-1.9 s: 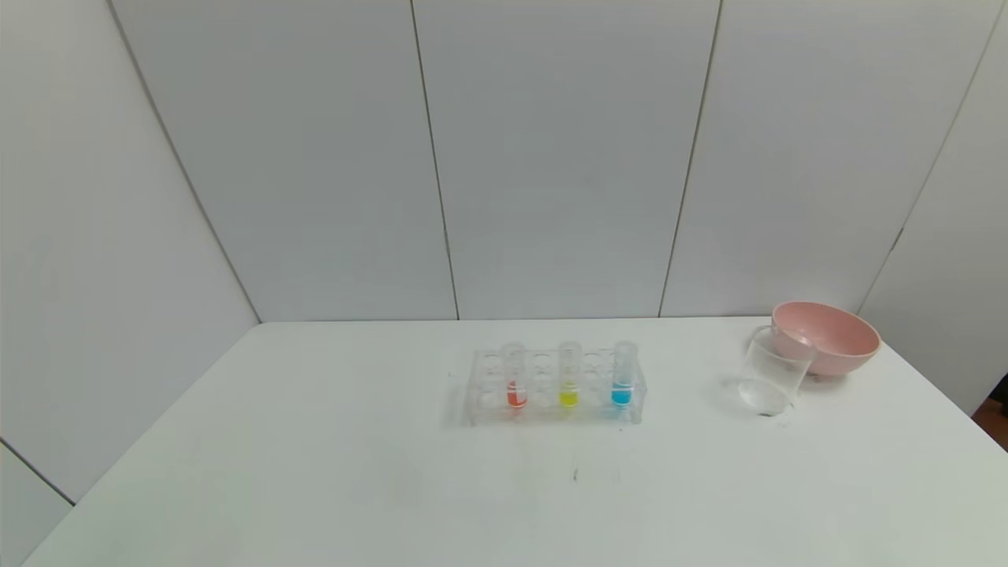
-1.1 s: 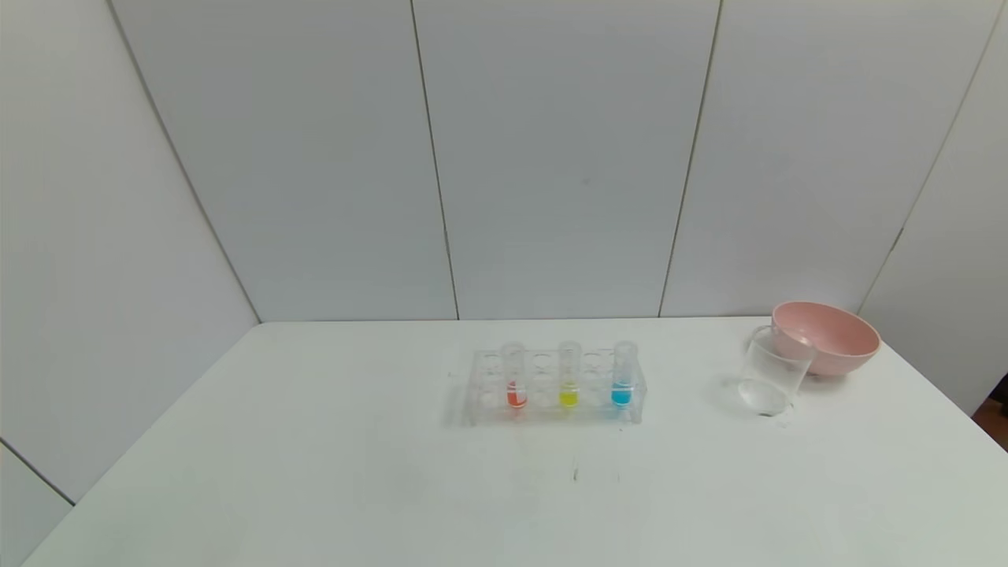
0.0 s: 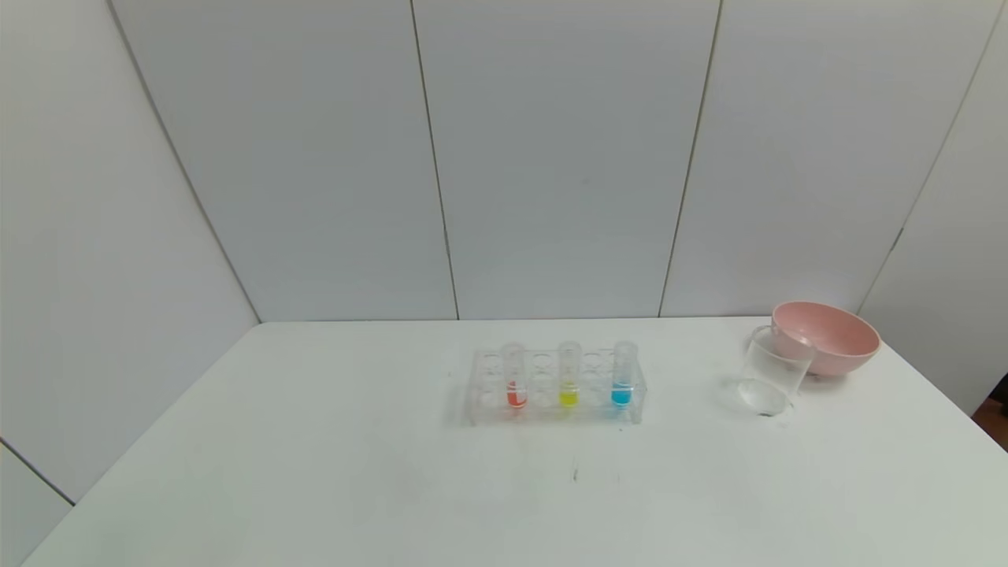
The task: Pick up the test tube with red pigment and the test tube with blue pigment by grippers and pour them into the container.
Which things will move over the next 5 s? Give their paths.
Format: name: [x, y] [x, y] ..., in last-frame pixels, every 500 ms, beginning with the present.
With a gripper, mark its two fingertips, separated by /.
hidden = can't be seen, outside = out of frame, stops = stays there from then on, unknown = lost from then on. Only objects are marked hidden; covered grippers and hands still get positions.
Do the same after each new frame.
robot's right gripper: outside [847, 332]/[932, 316] [647, 357]/[733, 340] [519, 438]/[612, 410] [484, 434]/[572, 407] [475, 374]/[548, 354] [480, 361]/[546, 345] [494, 354]/[538, 344] [508, 350]/[526, 346] [510, 322]/[529, 317] [512, 278]/[533, 274]

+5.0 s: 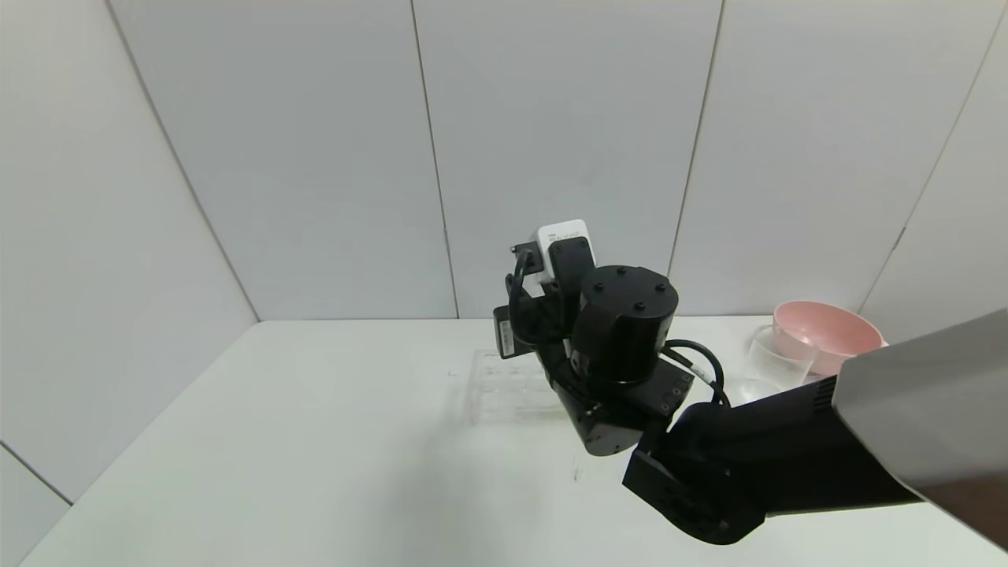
test tube with red pigment: hidden hidden [781, 352] [864, 325] [876, 305] [851, 310] [847, 324] [855, 326] stops
robot's right gripper: [512, 278]/[533, 274] [548, 308]/[567, 299] [762, 322]/[772, 312] [898, 306]/[906, 294] [879, 279]/[887, 269] [832, 286]/[839, 277] [829, 308]/[833, 295] [823, 319]/[826, 306] [828, 319]/[829, 304] [821, 326]/[821, 310] [814, 327]/[813, 311]

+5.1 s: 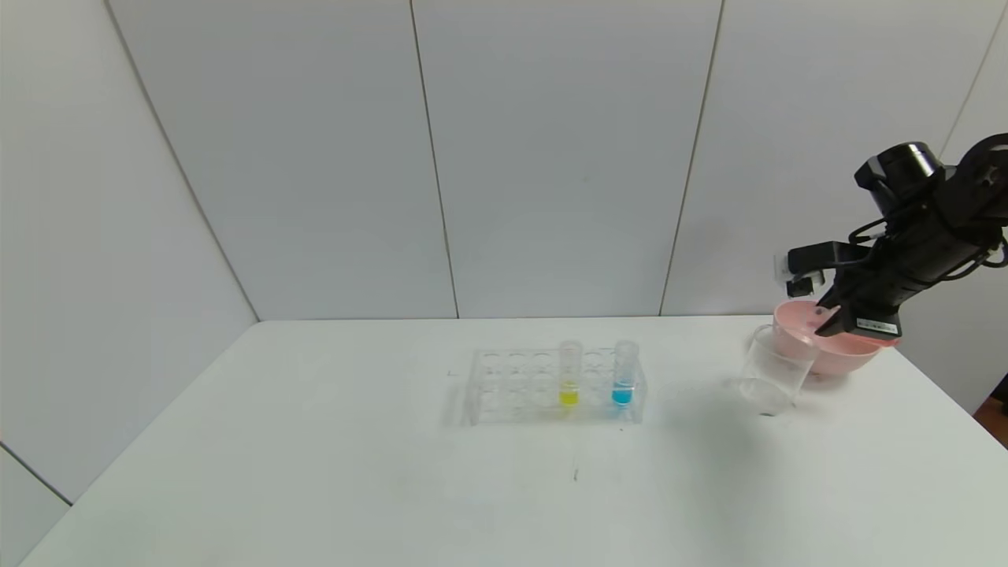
test tube with red pigment: [857, 328] [863, 328] [866, 324] [879, 318] [874, 318] [873, 319] [852, 329] [835, 309] [837, 287] [856, 276] [874, 281]
robot's right gripper: [817, 328]/[816, 311] [824, 334]/[821, 317] [827, 334]/[823, 317] [838, 330]/[832, 313] [834, 330]/[826, 313] [839, 333]/[831, 316] [819, 339]/[815, 322] [811, 303]/[814, 289] [809, 269]/[814, 262] [842, 233]/[852, 228] [874, 255]/[887, 252]

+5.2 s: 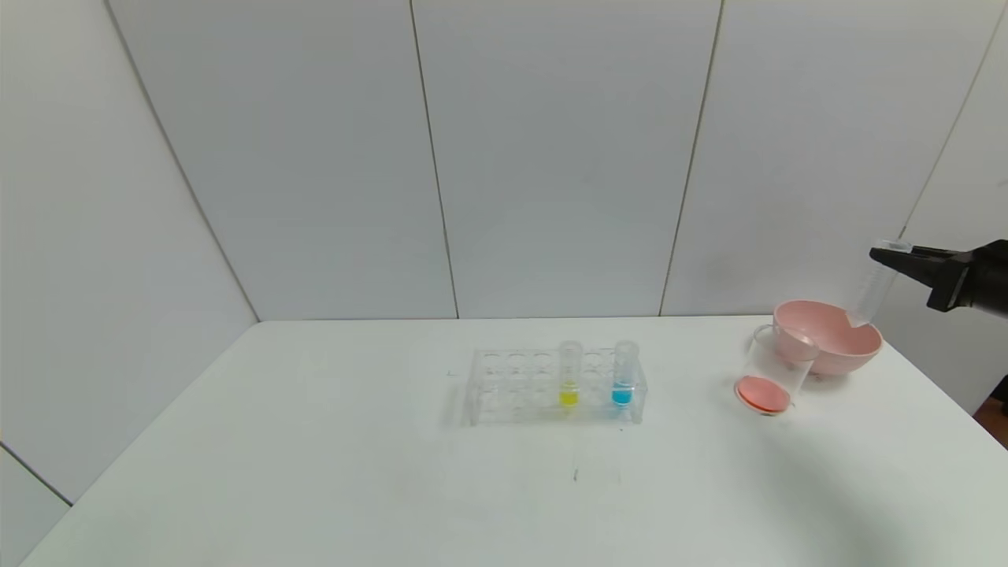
test tube with red pigment: [876, 283] [861, 285] [840, 304] [826, 327] [827, 342] stops
robot's right gripper: [875, 257]/[888, 254] [866, 257]/[879, 254] [836, 271]/[850, 269] [823, 274]/[855, 270] [800, 265]/[846, 259] [752, 276]/[806, 270] [726, 327]/[793, 318] [686, 381]/[767, 369] [634, 411]/[717, 396] [607, 381]/[681, 371] [603, 360]/[670, 350]

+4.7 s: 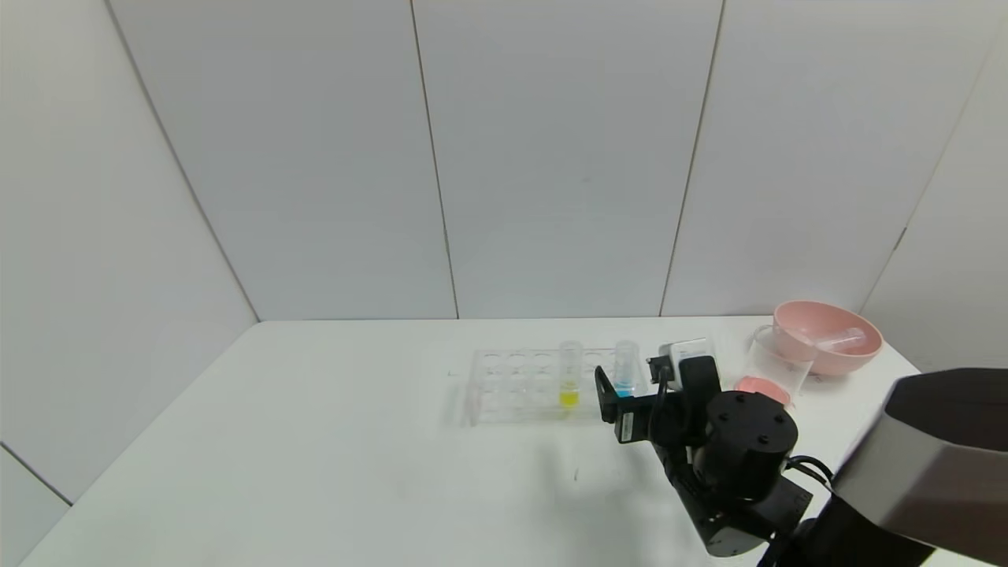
test tube with blue pigment: [624, 376] [624, 376] [624, 376] [625, 376] [632, 356] [639, 339] [657, 345] [750, 357] [872, 324] [899, 299] [893, 332]
robot's right gripper: [604, 370]/[676, 360] [602, 358]/[669, 348] [612, 356]/[653, 349] [625, 354]/[642, 351] [630, 336]/[648, 333] [637, 316]/[656, 314] [644, 323]/[662, 318] [735, 336]/[746, 327] [884, 305]/[887, 295] [909, 263]/[916, 256] [882, 312]/[887, 304]

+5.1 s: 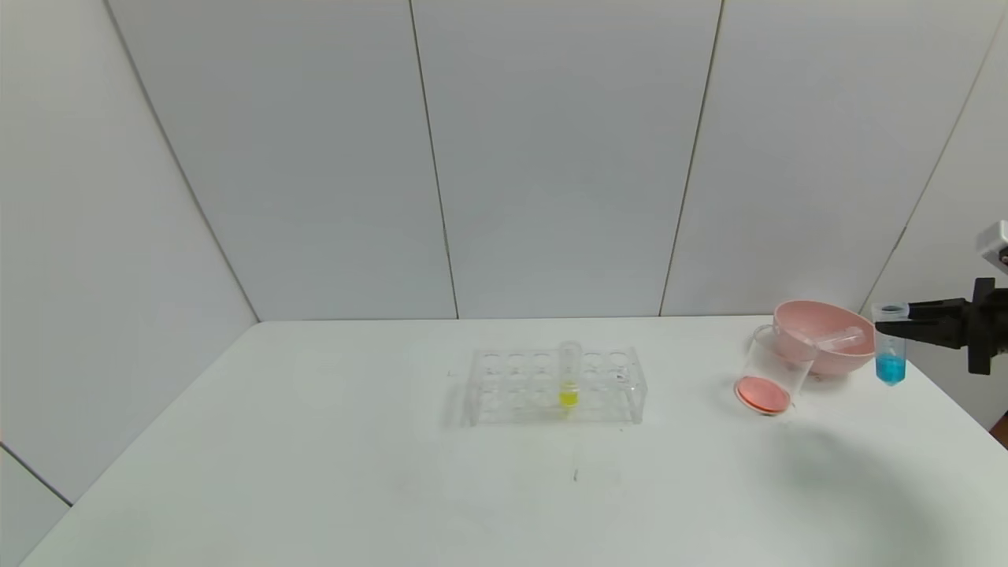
test tube with blue pigment: [891, 343] [874, 335] [867, 329] [864, 324] [870, 328] [867, 331] [857, 329] [852, 323] [852, 318] [852, 312] [844, 314]
robot's right gripper: [880, 323]/[885, 313] [855, 320]/[859, 306] [845, 323]/[847, 308] [839, 314]/[840, 300] [838, 325]/[837, 310] [831, 333]/[830, 317] [819, 333]/[817, 317] [820, 330]/[818, 314] [818, 325]/[815, 308] stops

